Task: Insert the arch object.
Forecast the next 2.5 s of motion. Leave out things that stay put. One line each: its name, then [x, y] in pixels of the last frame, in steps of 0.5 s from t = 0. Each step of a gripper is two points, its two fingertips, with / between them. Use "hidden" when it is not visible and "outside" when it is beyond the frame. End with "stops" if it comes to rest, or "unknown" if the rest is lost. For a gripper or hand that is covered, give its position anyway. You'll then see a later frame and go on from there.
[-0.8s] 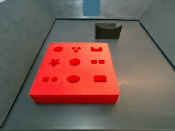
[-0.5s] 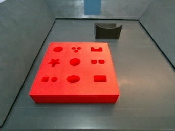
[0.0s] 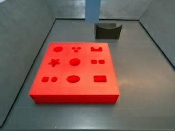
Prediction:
blue arch peg: [93, 5] [97, 20] [97, 32] [98, 36] [98, 37] [98, 41]
gripper: outside [102, 15]/[89, 15] [102, 28]/[91, 28] [101, 32]/[90, 32] [105, 33]/[94, 33] [103, 35]/[92, 35]

